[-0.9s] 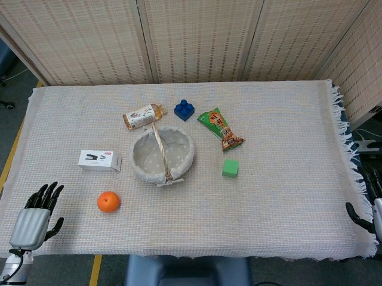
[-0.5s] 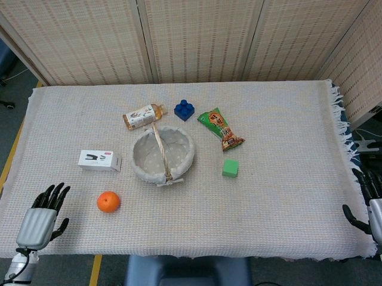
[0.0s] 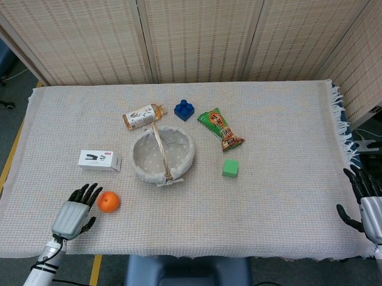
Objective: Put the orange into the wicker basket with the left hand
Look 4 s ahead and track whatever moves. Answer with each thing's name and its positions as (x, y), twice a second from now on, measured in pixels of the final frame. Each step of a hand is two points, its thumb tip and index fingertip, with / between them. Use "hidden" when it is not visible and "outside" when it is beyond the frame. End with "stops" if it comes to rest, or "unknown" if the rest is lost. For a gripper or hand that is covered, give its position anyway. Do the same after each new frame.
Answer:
orange: (108, 202) (108, 202) (108, 202) (108, 202) (111, 199) (113, 173) (134, 157) (154, 155) (159, 155)
left robot hand: (94, 217)/(102, 187) (103, 214)/(111, 186) (107, 214)/(115, 186) (109, 214)/(116, 190) (111, 211)/(117, 187) (114, 185)/(119, 160) (134, 169)/(141, 144) (155, 167)/(161, 143) (158, 167)/(163, 143)

